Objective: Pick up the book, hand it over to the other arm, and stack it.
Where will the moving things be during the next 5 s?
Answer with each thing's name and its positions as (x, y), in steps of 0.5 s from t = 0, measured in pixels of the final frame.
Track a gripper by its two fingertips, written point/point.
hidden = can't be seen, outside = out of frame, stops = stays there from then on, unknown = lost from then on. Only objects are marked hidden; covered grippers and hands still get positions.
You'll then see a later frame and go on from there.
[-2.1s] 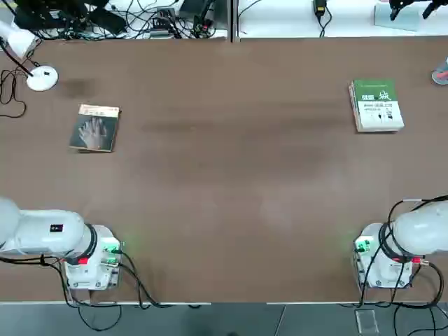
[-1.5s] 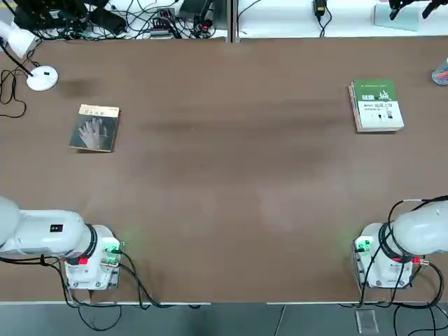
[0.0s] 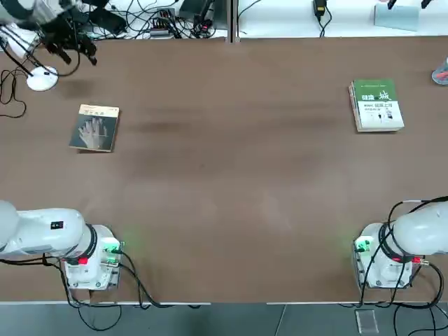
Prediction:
left gripper: (69, 63)/(95, 64) (69, 82)/(94, 83) (68, 97)/(91, 99) (72, 105)/(87, 107) (76, 113)/(83, 116) (76, 121)/(80, 121) (76, 125)/(81, 125) (73, 126)/(77, 125) (75, 127)/(80, 125) (78, 126)/(85, 124) (78, 124)/(84, 120)
right gripper: (389, 8)/(423, 8) (389, 11)/(423, 10) (389, 12)/(423, 13) (390, 11)/(424, 13) (391, 10)/(426, 13) (394, 10)/(428, 12) (396, 10)/(430, 11) (397, 10)/(431, 11) (399, 8)/(434, 9) (404, 8)/(438, 9) (406, 8)/(440, 9)

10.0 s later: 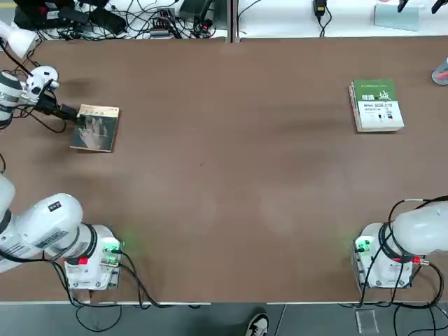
dark book with hand on cover: (94, 128) (94, 128) (94, 128) (94, 128) (94, 128) (95, 128) (97, 128) (97, 127) (96, 124) (94, 117) (99, 107)
left gripper: (79, 123)/(86, 118) (80, 123)/(87, 118) (82, 123)/(89, 118) (83, 123)/(90, 118) (84, 123)/(91, 118) (87, 122)/(91, 118) (88, 121)/(90, 118) (87, 118)/(89, 116) (86, 114)/(88, 112) (84, 105)/(86, 103) (89, 96)/(91, 94)

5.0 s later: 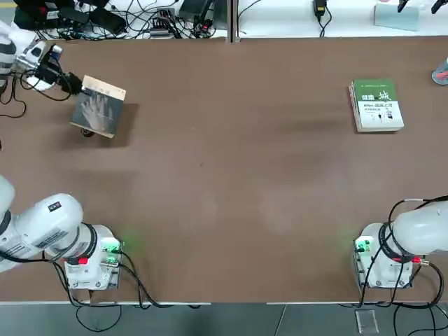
dark book with hand on cover: (99, 107) (112, 94) (126, 81) (145, 73) (169, 67) (192, 61) (215, 55) (239, 50) (260, 53) (274, 58) (288, 62)
left gripper: (89, 96)/(91, 94) (103, 80)/(105, 78) (117, 67)/(119, 64) (136, 58)/(138, 55) (160, 50)/(162, 48) (181, 44)/(183, 42) (203, 39)/(205, 37) (225, 35)/(227, 33) (245, 38)/(247, 36) (260, 42)/(262, 40) (273, 47)/(275, 45)
right gripper: (399, 12)/(433, 13) (398, 12)/(432, 13) (396, 12)/(430, 13) (393, 13)/(426, 14) (388, 14)/(420, 17) (379, 14)/(409, 21) (371, 14)/(398, 25) (364, 13)/(388, 28) (367, 12)/(387, 31) (375, 20)/(391, 38) (370, 23)/(381, 43)

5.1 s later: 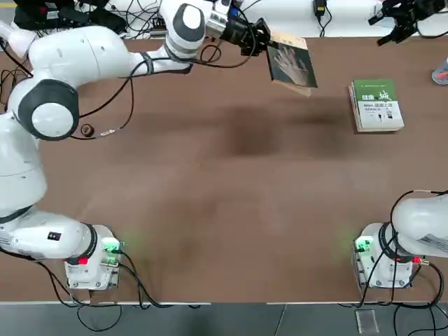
dark book with hand on cover: (291, 63) (304, 69) (308, 72) (309, 69) stops
left gripper: (276, 48)/(278, 45) (288, 54)/(290, 52) (293, 58)/(295, 56) (292, 55)/(295, 53) stops
right gripper: (369, 23)/(378, 44) (365, 31)/(365, 55) (367, 37)/(363, 63) (364, 47)/(361, 72) (358, 56)/(354, 79) (353, 59)/(347, 81) (351, 56)/(343, 79) (343, 54)/(334, 77) (336, 54)/(327, 76) (328, 53)/(322, 75) (323, 54)/(319, 75)

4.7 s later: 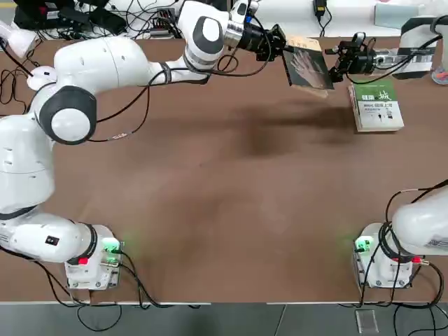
dark book with hand on cover: (307, 66) (307, 65) (307, 65) (308, 65) (307, 65) (308, 66) (311, 66) (319, 66) (338, 64) (363, 64) (373, 70)
left gripper: (291, 52)/(293, 50) (291, 51)/(293, 49) (291, 51)/(293, 49) (291, 51)/(293, 49) (291, 51)/(293, 49) (290, 52)/(294, 47) (288, 53)/(295, 43) (286, 52)/(296, 37) (283, 45)/(295, 29) (270, 39)/(287, 24) (226, 39)/(246, 28)
right gripper: (325, 52)/(319, 74) (322, 56)/(319, 76) (318, 60)/(318, 76) (315, 64)/(316, 73) (313, 68)/(314, 71) (314, 70)/(316, 73) (319, 71)/(320, 74) (330, 69)/(331, 71) (351, 66)/(352, 68) (375, 67)/(377, 70) (385, 73)/(386, 76)

